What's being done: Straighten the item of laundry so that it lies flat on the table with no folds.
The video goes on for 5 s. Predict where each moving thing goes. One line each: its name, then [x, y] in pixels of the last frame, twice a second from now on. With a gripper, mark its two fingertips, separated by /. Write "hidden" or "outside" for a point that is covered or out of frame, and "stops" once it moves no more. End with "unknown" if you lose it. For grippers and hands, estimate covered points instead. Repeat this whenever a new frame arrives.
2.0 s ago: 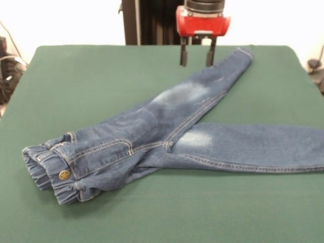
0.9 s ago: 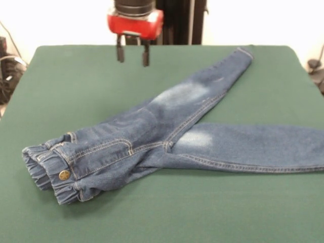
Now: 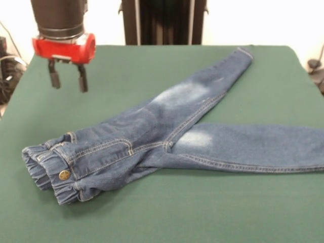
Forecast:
gripper: [81, 94]/[61, 91] [59, 112]/[38, 110] [46, 131]/[23, 129] [48, 140]/[24, 137] [42, 147]/[18, 144] [51, 163]/[27, 161] [56, 172]/[32, 170] [46, 174]/[46, 174] [47, 176]/[47, 176] [47, 163]/[47, 163] [44, 138]/[44, 138]

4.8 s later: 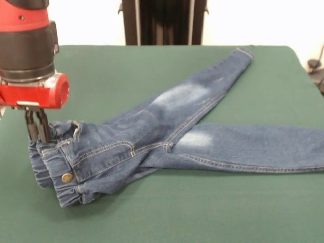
blue jeans: [172, 135] [172, 134] [172, 132] [171, 128] [170, 124] [170, 123] [169, 121] [168, 119] [167, 120] [166, 122] [164, 122]
gripper: [43, 141]/[43, 141] [51, 134]/[51, 134] [52, 122]/[52, 122] [50, 110]/[50, 110] [48, 105]/[48, 105] [44, 103]/[44, 103] [43, 94]/[43, 94] [36, 92]/[36, 92] [36, 97]/[36, 97] [37, 101]/[37, 101] [23, 103]/[23, 103]

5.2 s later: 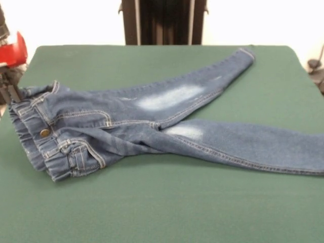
blue jeans: [163, 123] [157, 124] [154, 127] stops
gripper: [18, 103]/[18, 103] [1, 106]/[1, 106] [1, 117]/outside outside outside [16, 147]/outside [2, 161]/outside outside outside [5, 144]/outside [7, 143]/outside

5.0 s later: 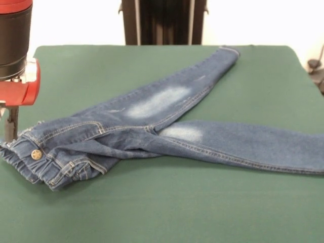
gripper: [7, 143]/outside [15, 143]/outside [34, 146]/outside [43, 150]/[5, 146] [63, 157]/[27, 155] [108, 174]/[76, 174] [125, 182]/[95, 182] [84, 167]/[50, 166] [7, 124]/outside outside outside

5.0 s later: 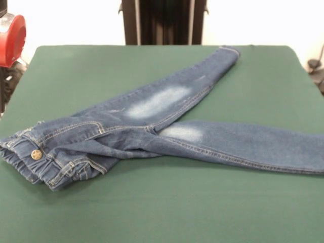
gripper: outside outside [1, 115]/outside [1, 115]/outside outside [13, 127]/outside [31, 139]/outside [41, 146]/[6, 142] [62, 152]/[28, 148] [81, 162]/[50, 159] [98, 173]/[70, 171]

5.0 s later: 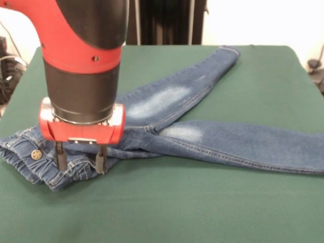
gripper: [98, 173]/[70, 171] [109, 178]/[82, 177] [111, 178]/[85, 177] [97, 170]/[71, 168] [86, 154]/[60, 151] [80, 152]/[54, 149] [84, 151]/[60, 148] [86, 153]/[61, 150] [84, 161]/[59, 158] [83, 167]/[59, 164] [85, 167]/[60, 165]

